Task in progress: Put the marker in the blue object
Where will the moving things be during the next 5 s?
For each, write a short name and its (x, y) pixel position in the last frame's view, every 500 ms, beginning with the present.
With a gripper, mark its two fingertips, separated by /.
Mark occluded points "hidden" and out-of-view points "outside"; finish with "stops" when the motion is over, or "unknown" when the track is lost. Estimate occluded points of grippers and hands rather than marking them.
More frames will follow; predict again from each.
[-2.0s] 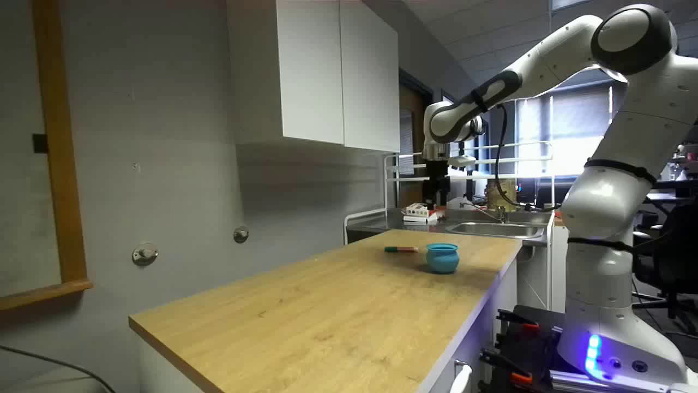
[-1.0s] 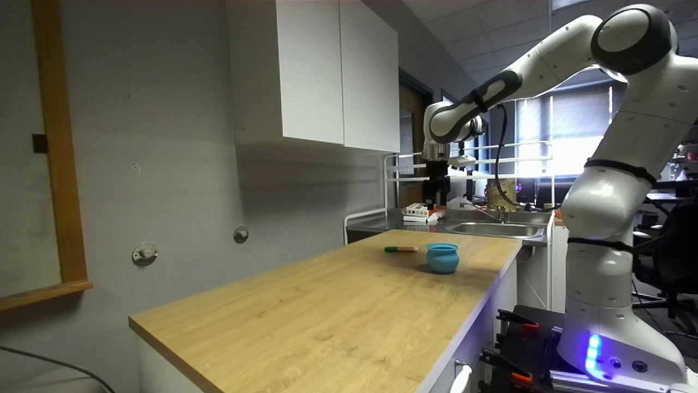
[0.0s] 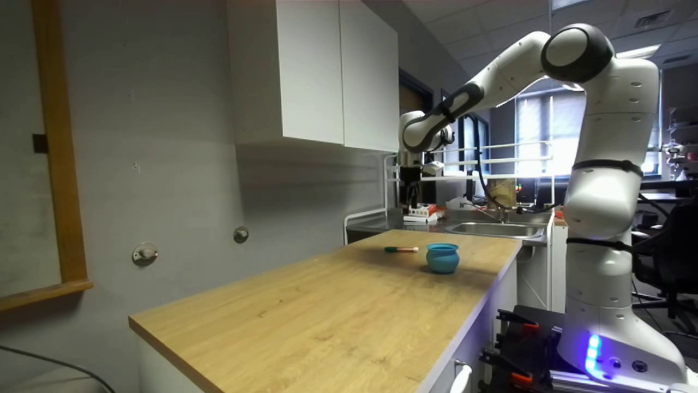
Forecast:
orange marker with green cap: (401, 249) (401, 249) (401, 249) (401, 249) (401, 248) (401, 241) (400, 235) (403, 228) (410, 223) (415, 227) (423, 231)
gripper: (415, 207)/(407, 213) (404, 222)/(402, 228) (405, 233)/(405, 239) (397, 241)/(399, 246) (397, 247)/(399, 252) (399, 249)/(399, 251) (399, 244)/(399, 245) (402, 225)/(400, 227) (409, 223)/(405, 224) (414, 220)/(409, 222) (420, 226)/(414, 228)

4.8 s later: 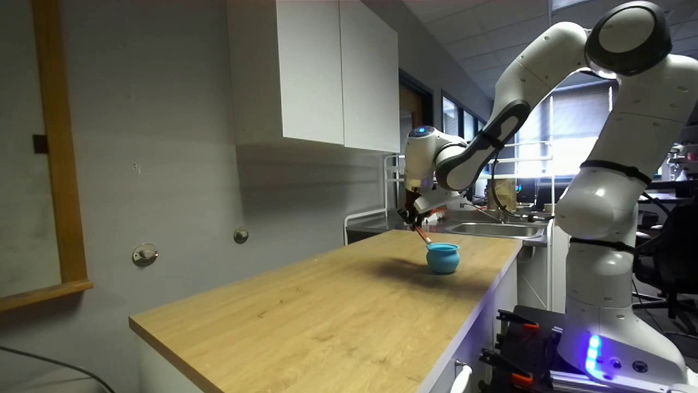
orange marker with green cap: (420, 231) (427, 231) (426, 233) (424, 234) (423, 235) (430, 234) (428, 227) (427, 220) (428, 223) (430, 232) (432, 241)
gripper: (418, 225)/(412, 227) (423, 224)/(417, 226) (428, 221)/(423, 223) (418, 221)/(413, 224) (420, 230)/(415, 232) (428, 230)/(422, 232) (426, 224)/(421, 227) (425, 214)/(420, 216) (429, 221)/(424, 223) (436, 238)/(430, 241) (437, 243)/(431, 245)

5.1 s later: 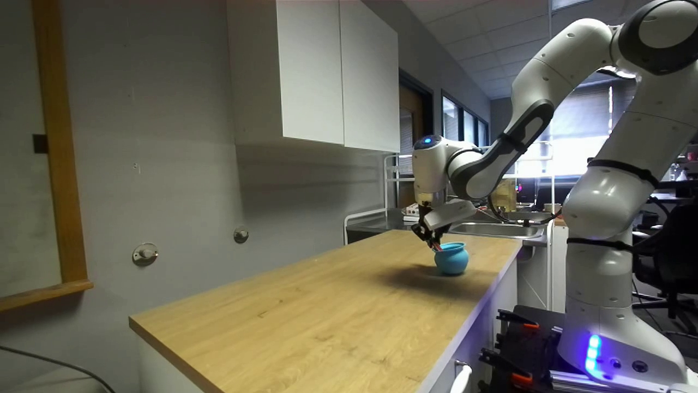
gripper: (436, 242)/(430, 244) (432, 240)/(426, 241) (427, 236)/(421, 238) (429, 233)/(422, 234) (433, 230)/(427, 232) (436, 230)/(430, 231) (434, 230)/(428, 232) (431, 225)/(425, 227) (431, 221)/(424, 224) (425, 233)/(419, 236) (427, 231)/(412, 239)

